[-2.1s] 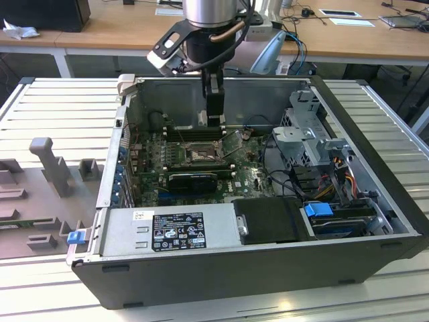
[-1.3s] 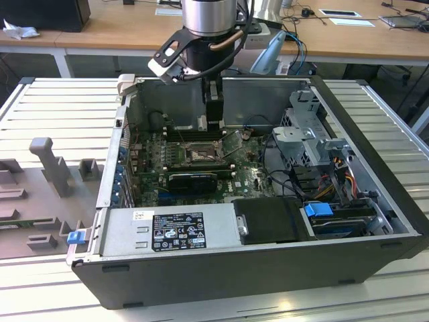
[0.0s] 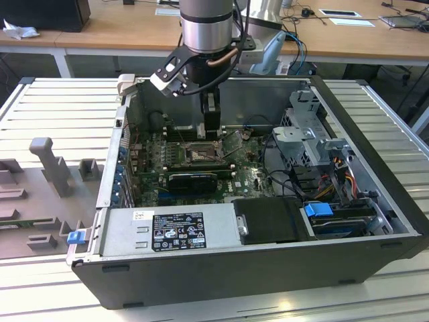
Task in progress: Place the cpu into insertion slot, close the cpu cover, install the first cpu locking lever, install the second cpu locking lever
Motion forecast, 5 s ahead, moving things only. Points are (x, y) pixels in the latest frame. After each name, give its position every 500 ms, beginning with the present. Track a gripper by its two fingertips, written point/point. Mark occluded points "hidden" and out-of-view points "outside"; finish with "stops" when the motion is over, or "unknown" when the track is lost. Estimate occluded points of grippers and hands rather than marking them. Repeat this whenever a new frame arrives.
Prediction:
square silver CPU chip: (208, 131) (208, 133) (208, 136) (207, 139) (207, 141) (206, 143) (206, 144) (205, 146) (203, 149) stops
gripper: (211, 139)/(210, 125) (211, 141)/(210, 127) (210, 145)/(209, 131) (210, 148)/(208, 134) (210, 150)/(208, 136) (209, 151)/(208, 137) (208, 153)/(207, 140) (206, 155)/(205, 142) (204, 158)/(203, 145) stops

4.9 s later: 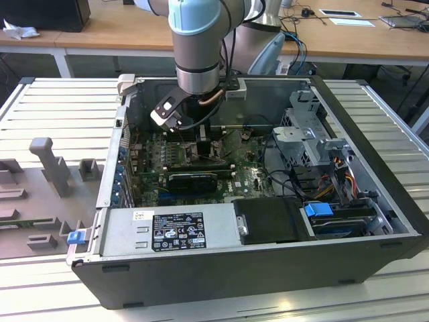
gripper: (204, 160)/(203, 147) (204, 160)/(203, 145) (204, 155)/(203, 141) (204, 149)/(204, 145) (204, 145)/(204, 145) (204, 143)/(204, 142) (204, 139)/(204, 139) (205, 136)/(205, 136) (205, 134)/(205, 134) (205, 133)/(205, 133) (208, 133)/(208, 133)

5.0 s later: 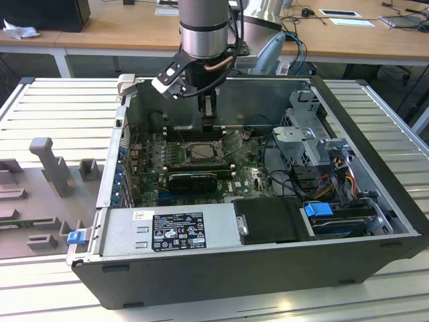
gripper: (208, 133)/(208, 133) (210, 133)/(210, 133) (210, 133)/(210, 132) (210, 131)/(210, 131) (213, 131)/(213, 131) (216, 131)/(216, 131) (216, 130)/(216, 130) (219, 130)/(219, 130) (220, 129)/(220, 129) stops

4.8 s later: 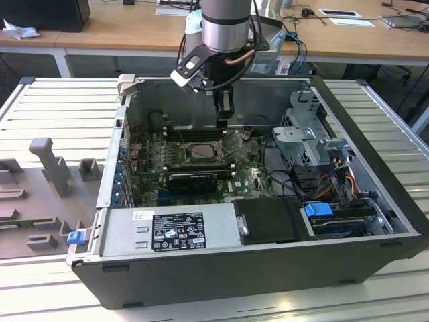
gripper: (221, 128)/(221, 128) (222, 128)/(222, 127) (225, 127)/(225, 127) (228, 127)/(228, 127) (231, 127)/(231, 127) (232, 129)/(232, 129) (234, 129)/(234, 129) (236, 129)/(236, 129) (238, 129)/(238, 129) (240, 129)/(240, 129) (244, 129)/(244, 129)

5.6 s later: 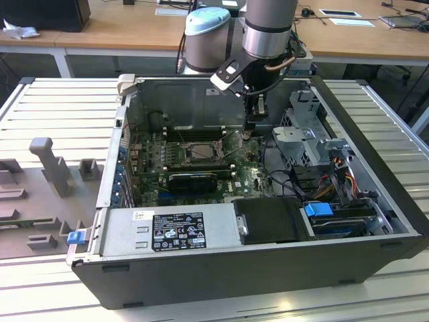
gripper: (249, 130)/(249, 130) (256, 130)/(256, 130) (258, 130)/(258, 130) (256, 133)/(256, 133) (252, 138)/(252, 138) (246, 140)/(246, 140) (242, 140)/(242, 140) (240, 140)/(240, 140) (238, 140)/(238, 140) stops

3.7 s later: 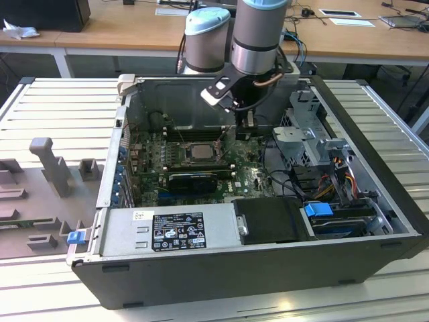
gripper: (239, 140)/(239, 140) (238, 140)/(238, 140) (237, 140)/(237, 140) (236, 140)/(236, 140) (236, 140)/(236, 140) (235, 140)/(235, 140) (234, 140)/(234, 140) (234, 140)/(234, 140) (233, 140)/(233, 140) stops

